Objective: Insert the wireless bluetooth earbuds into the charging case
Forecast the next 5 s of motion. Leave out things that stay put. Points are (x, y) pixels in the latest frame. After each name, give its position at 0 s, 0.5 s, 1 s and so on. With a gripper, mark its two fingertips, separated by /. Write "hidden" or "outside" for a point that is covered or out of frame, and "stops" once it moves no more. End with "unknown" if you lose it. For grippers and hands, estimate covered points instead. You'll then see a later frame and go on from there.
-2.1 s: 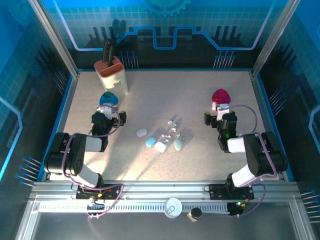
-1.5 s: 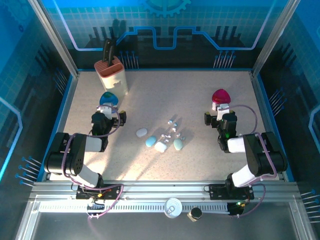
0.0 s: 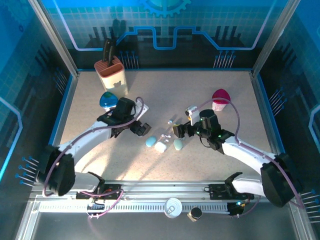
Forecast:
lavender charging case: hidden hidden hidden hidden (155, 127) (159, 126) (164, 126) (169, 123) (173, 119) (175, 116) (175, 116)
robot's left gripper: (135, 115)/(147, 126) (134, 128)/(143, 139) (138, 131)/(143, 138) (140, 128)/(144, 133) (154, 124)/(156, 130) (160, 127)/(162, 133) (160, 126)/(162, 133) (160, 120)/(166, 136) (161, 113)/(169, 130) (168, 113)/(172, 129) (173, 113)/(175, 127)
robot's right gripper: (175, 126)/(188, 118) (173, 129)/(186, 122) (174, 129)/(187, 122) (175, 125)/(190, 121) (171, 121)/(179, 123) (163, 126)/(169, 129) (163, 128)/(166, 129) (168, 125)/(170, 126) (179, 118)/(179, 120) stops

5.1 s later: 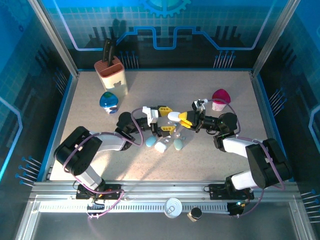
lavender charging case: (174, 116) (174, 116) (174, 117) (175, 118) (174, 120) (172, 124) stops
robot's left gripper: (173, 112)/(176, 126) (175, 115)/(176, 126) (175, 115)/(176, 125) (175, 116)/(176, 124) (175, 118)/(176, 124) (171, 124)/(172, 130) (171, 125)/(172, 131) (170, 125)/(171, 131) (170, 127)/(171, 134) stops
robot's right gripper: (180, 117)/(179, 119) (179, 117)/(179, 119) (179, 117)/(179, 119) (179, 118)/(179, 120) (185, 115)/(183, 121) (181, 126)/(190, 114) (175, 134)/(185, 117) (176, 130)/(187, 114) (175, 122)/(187, 107) (173, 124)/(178, 114) (175, 120)/(175, 119)

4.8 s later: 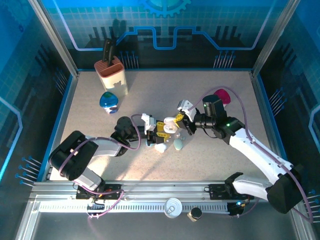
lavender charging case: (170, 125) (170, 124) (169, 124) (167, 124) (166, 122) (161, 121) (159, 121) stops
robot's left gripper: (170, 128)/(170, 135) (170, 126)/(171, 137) (170, 124)/(171, 135) (170, 126)/(171, 133) (168, 124)/(168, 130) (162, 122)/(163, 127) stops
robot's right gripper: (175, 120)/(175, 120) (175, 117)/(175, 117) (173, 119)/(173, 118) (173, 119)/(173, 119) (170, 123)/(177, 111) (184, 111)/(193, 106) (174, 124)/(181, 124) (171, 127)/(177, 127) (169, 128)/(174, 128) (171, 129)/(173, 129) (172, 131)/(176, 131)

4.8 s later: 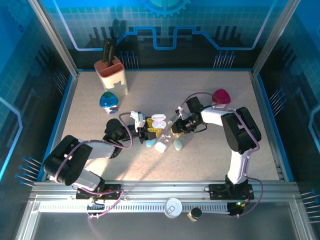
lavender charging case: (158, 122) (158, 122) (151, 118) (146, 115) (146, 116) (146, 116) (146, 116) (146, 117) (147, 119) stops
lavender earbud: hidden (174, 130) hidden hidden hidden hidden hidden hidden (162, 128) (153, 127) (148, 125)
robot's left gripper: (161, 123)/(162, 129) (160, 124)/(161, 130) (148, 117)/(150, 122) (148, 116)/(150, 122) (148, 117)/(150, 123) (148, 117)/(150, 123) (148, 117)/(150, 123) (149, 118)/(150, 124) (149, 120)/(151, 126) (150, 122)/(151, 128) (150, 123)/(151, 129)
robot's right gripper: (172, 132)/(175, 132) (170, 127)/(175, 127) (169, 133)/(175, 132) (171, 133)/(176, 131) (175, 133)/(178, 132) (173, 129)/(177, 127) (173, 131)/(176, 130) (173, 129)/(175, 128) (162, 127)/(163, 125) (151, 123)/(151, 122) (149, 123)/(150, 122)

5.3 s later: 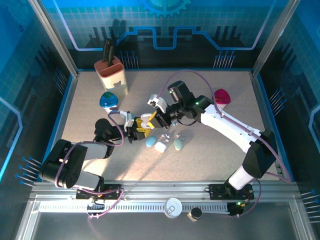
lavender charging case: (147, 121) (147, 121) (147, 121) (147, 121) (146, 120) (144, 118) (143, 117) (142, 117) stops
lavender earbud: (148, 125) (149, 125) (149, 125) (149, 125) (148, 123) (147, 121) (146, 119) (145, 119) stops
robot's left gripper: (150, 123)/(151, 129) (150, 124)/(151, 129) (150, 124)/(151, 129) (150, 123)/(151, 129) (148, 121)/(150, 127) (146, 119)/(149, 124) (144, 117)/(147, 123) stops
robot's right gripper: (149, 124)/(150, 122) (149, 125)/(150, 121) (148, 126)/(151, 120) (150, 124)/(153, 117) (161, 110)/(167, 107) (168, 127)/(173, 125) (163, 144)/(168, 143) (164, 145)/(169, 144) (161, 141)/(167, 140) (157, 136)/(164, 135) (160, 134)/(166, 132)

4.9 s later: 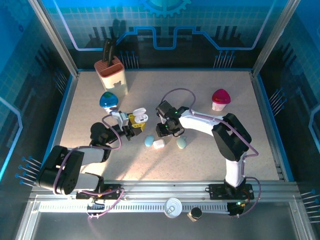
lavender charging case: (141, 116) (141, 116) (141, 116) (137, 114) (136, 113) (136, 113) (135, 113) (133, 112) stops
lavender earbud: (143, 118) (143, 118) (143, 118) (140, 116) (139, 116) (139, 116) (139, 115) (137, 114) stops
robot's left gripper: (142, 116)/(145, 122) (142, 117)/(145, 122) (142, 117)/(145, 122) (139, 115)/(142, 120) (138, 114)/(141, 120) (138, 114)/(141, 119) (137, 114)/(140, 119) (134, 113)/(138, 118) (133, 113)/(136, 117) (133, 113)/(136, 117) (136, 113)/(140, 118)
robot's right gripper: (161, 134)/(167, 132) (159, 137)/(165, 135) (163, 136)/(167, 134) (161, 135)/(166, 131) (163, 135)/(169, 131) (164, 136)/(171, 131) (167, 136)/(174, 130) (163, 131)/(168, 128) (164, 134)/(167, 132) (164, 133)/(166, 132) (163, 118)/(165, 117)

